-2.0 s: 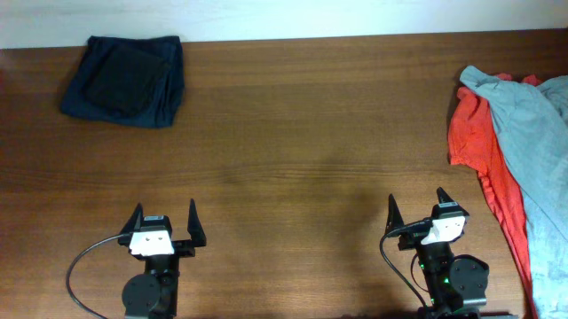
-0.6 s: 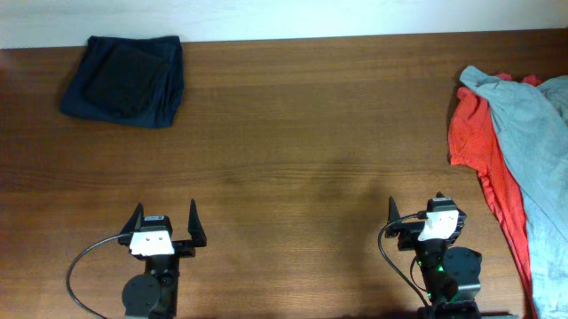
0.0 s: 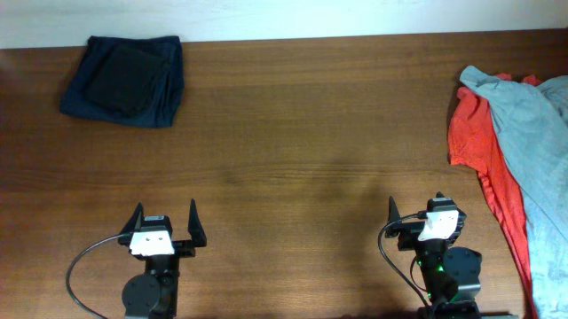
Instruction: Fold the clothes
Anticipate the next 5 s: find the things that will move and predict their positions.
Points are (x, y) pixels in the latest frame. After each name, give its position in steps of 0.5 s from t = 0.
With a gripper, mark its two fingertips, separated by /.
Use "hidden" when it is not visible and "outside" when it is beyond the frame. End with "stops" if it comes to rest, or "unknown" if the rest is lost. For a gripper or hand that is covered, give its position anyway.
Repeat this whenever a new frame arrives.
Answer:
robot's right gripper: (392, 198)/(437, 194) (392, 198)/(437, 194) (392, 198)/(437, 194) (392, 198)/(437, 194) (392, 198)/(437, 194) (392, 198)/(437, 194) (395, 192)/(440, 190) (435, 173)/(492, 176) (464, 100)/(530, 107) (486, 62)/(540, 73) (462, 59)/(495, 59)

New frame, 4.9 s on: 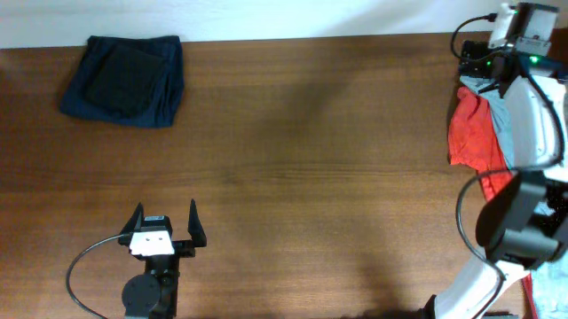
light blue t-shirt: (538, 168) (538, 168) (538, 168) (538, 168) (538, 168) (538, 168) (544, 165) (522, 163) (467, 176) (440, 180) (437, 180)
robot's right gripper: (466, 56)/(504, 57) (448, 76)/(478, 72) (450, 84)/(472, 80) (460, 79)/(469, 77) (470, 76)/(470, 76) (486, 68)/(486, 68) (520, 36)/(520, 36) (434, 34)/(434, 34) (304, 63)/(304, 63) (261, 89)/(261, 89) (259, 90)/(259, 89)

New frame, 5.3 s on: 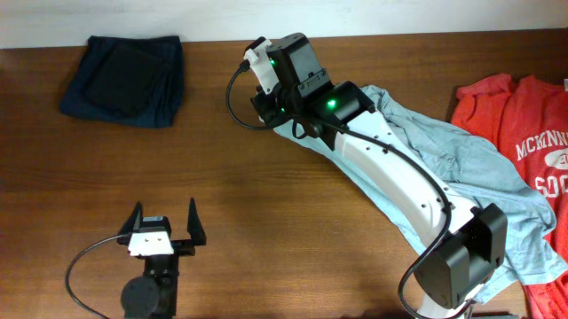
light blue t-shirt: (437, 180) (437, 180) (437, 180) (437, 180) (437, 180) (437, 180) (437, 180) (437, 180) (422, 177) (398, 174) (377, 175)
robot's left gripper: (139, 203)/(188, 199) (164, 181)/(211, 185) (221, 137)/(253, 140) (255, 139)/(271, 145) (271, 135)/(286, 144) (267, 132)/(283, 139) (273, 125)/(283, 130) (285, 136)/(285, 136) (257, 148)/(257, 148) (234, 166)/(234, 166) (212, 194)/(212, 194)
robot's right gripper: (260, 91)/(260, 90) (259, 90)/(260, 90) (259, 90)/(259, 90) (259, 90)/(259, 90) (259, 90)/(259, 89) (259, 89)/(259, 89) (258, 88)/(259, 88) (258, 88)/(259, 88) (257, 89)/(258, 89) (242, 97)/(242, 97) (204, 136)/(204, 136)

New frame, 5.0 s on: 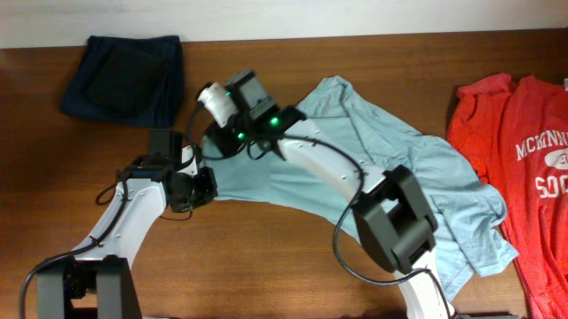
light blue t-shirt: (377, 175) (366, 178) (354, 181) (350, 182) (350, 182) (350, 182) (350, 182) (345, 182) (323, 184) (313, 184) (313, 184)
robot's left gripper: (212, 194)/(212, 194) (193, 209)/(200, 206) (183, 165)/(206, 159) (225, 150)/(225, 150) (243, 150)/(243, 150) (242, 151)/(242, 151) (237, 141)/(237, 141) (224, 153)/(224, 153) (182, 170)/(182, 170) (179, 174)/(179, 174) (167, 132)/(190, 125)
robot's right gripper: (204, 136)/(204, 136) (183, 154)/(198, 134) (232, 114)/(258, 94) (358, 107)/(387, 105) (378, 123)/(407, 124) (381, 127)/(409, 127) (376, 126)/(414, 126) (376, 126)/(414, 126) (376, 126)/(414, 126) (376, 118)/(413, 117) (353, 127)/(372, 124)

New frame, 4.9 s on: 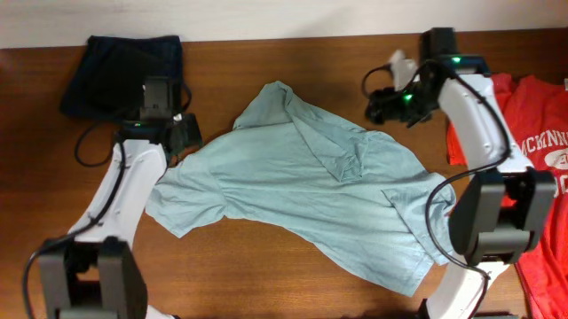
robot's left gripper: (173, 136)/(185, 132) (159, 137)/(200, 124) stops
robot's right gripper: (364, 117)/(391, 116) (340, 147)/(353, 143) (341, 162)/(354, 158) (340, 160)/(354, 157) (344, 139)/(345, 139) (350, 130)/(355, 130) (349, 151)/(359, 151) (348, 157)/(358, 157) (346, 156)/(358, 157) stops

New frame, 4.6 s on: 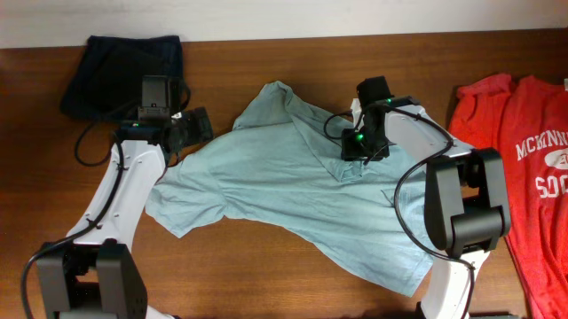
light blue t-shirt: (313, 184) (313, 184) (313, 184) (313, 184) (313, 184) (313, 184) (313, 184) (314, 182) (316, 176) stops
robot's right gripper: (343, 156)/(358, 156) (342, 156)/(357, 156) (339, 149)/(356, 147) (339, 148)/(356, 146) (340, 149)/(356, 148) (341, 153)/(355, 152) (344, 154)/(349, 154) (350, 108)/(350, 108) (366, 44)/(366, 44) (372, 30)/(376, 29) (370, 29)/(407, 23)

